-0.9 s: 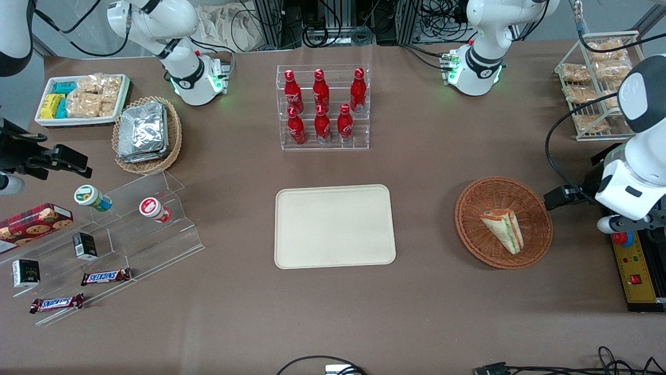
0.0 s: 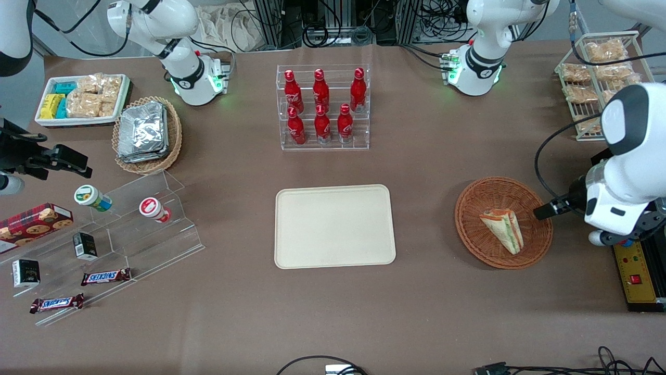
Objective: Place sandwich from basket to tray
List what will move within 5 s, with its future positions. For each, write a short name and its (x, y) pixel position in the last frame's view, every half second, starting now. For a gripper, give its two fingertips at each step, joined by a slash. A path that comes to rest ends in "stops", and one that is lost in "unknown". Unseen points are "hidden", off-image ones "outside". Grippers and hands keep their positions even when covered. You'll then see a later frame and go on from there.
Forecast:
triangular sandwich: (504, 228) (504, 228) (504, 228) (511, 230) (519, 231) (499, 228) (480, 224) hidden hidden (374, 230) (374, 230)
gripper: (538, 213)/(571, 199) (520, 224)/(546, 209) (499, 222)/(521, 208) (501, 223)/(511, 216) (515, 222)/(523, 217) (524, 222)/(530, 220) (477, 212)/(485, 210) (426, 203)/(433, 202) (392, 210)/(398, 209) (371, 212)/(377, 212) (371, 218)/(378, 217)

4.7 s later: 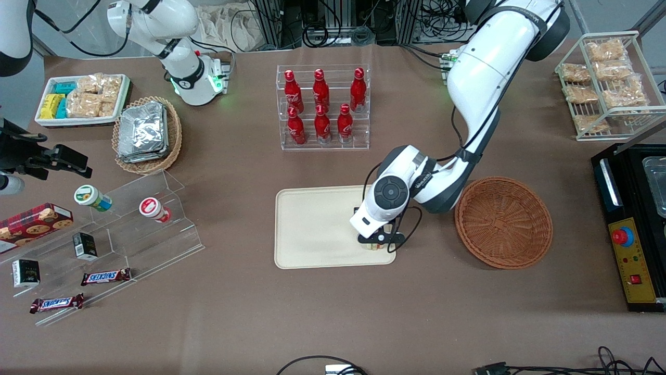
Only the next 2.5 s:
gripper: (371, 216)/(377, 216) (369, 219)/(381, 218) (363, 219)/(392, 218) (402, 200)/(435, 199) (476, 190)/(513, 190) (530, 193)/(570, 194)

